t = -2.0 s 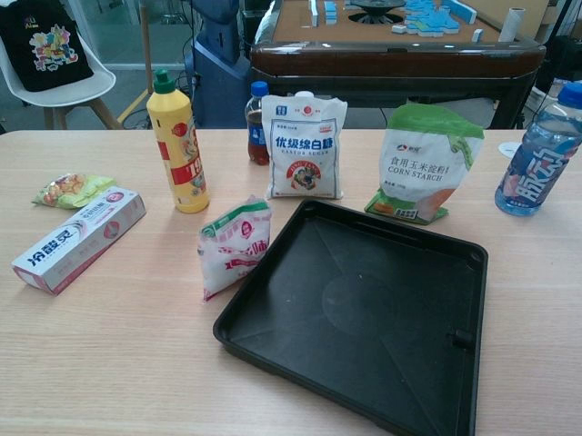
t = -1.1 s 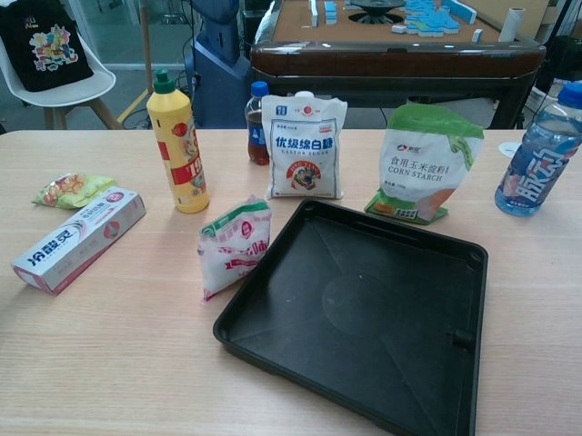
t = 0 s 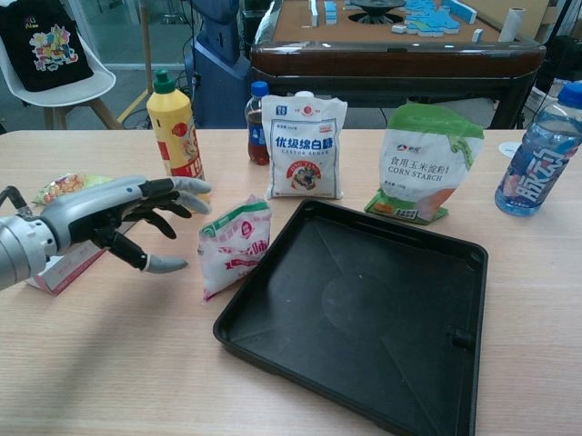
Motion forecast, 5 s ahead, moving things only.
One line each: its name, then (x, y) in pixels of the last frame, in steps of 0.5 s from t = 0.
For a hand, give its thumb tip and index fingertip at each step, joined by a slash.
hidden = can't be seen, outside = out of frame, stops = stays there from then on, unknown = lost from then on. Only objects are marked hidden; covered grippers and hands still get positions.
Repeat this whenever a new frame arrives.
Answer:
small white and pink seasoning bag: (234, 246) (234, 246) (234, 246) (232, 247) (227, 247) (213, 239) (214, 223) (249, 238) (247, 241) (241, 251) (234, 259)
five-fingered robot hand: (186, 263)/(210, 188) (219, 269)/(235, 202) (238, 270)/(246, 209) (247, 269)/(247, 215) (249, 262)/(237, 218) (234, 253)/(224, 206) (231, 241)/(240, 193) (245, 255)/(277, 219) (244, 248)/(277, 220) (241, 251)/(284, 225) (235, 259)/(294, 227)

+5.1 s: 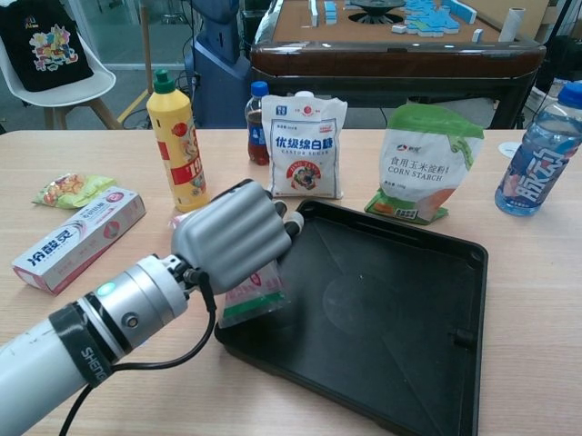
small white and pink seasoning bag: (233, 261) (225, 257) (224, 257) (229, 249) (233, 236) (224, 230) (225, 241) (234, 247) (237, 249) stops
five-fingered robot hand: (234, 260)/(296, 226) (226, 259)/(299, 215) (225, 258)/(297, 212) (233, 254)/(289, 199) (242, 249)/(271, 183) (240, 246)/(255, 186) (241, 258)/(251, 193) (250, 259)/(262, 190) (253, 256)/(266, 188) (255, 252)/(270, 182) (236, 237)/(256, 162)

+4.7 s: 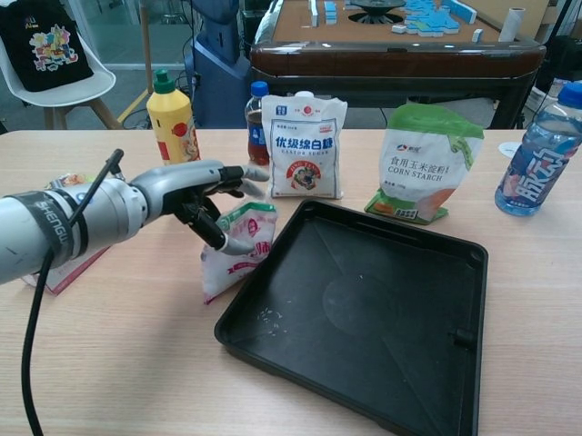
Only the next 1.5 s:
five-fingered robot hand: (253, 248)/(268, 177) (224, 229)/(249, 152) (160, 181)/(182, 99) outside

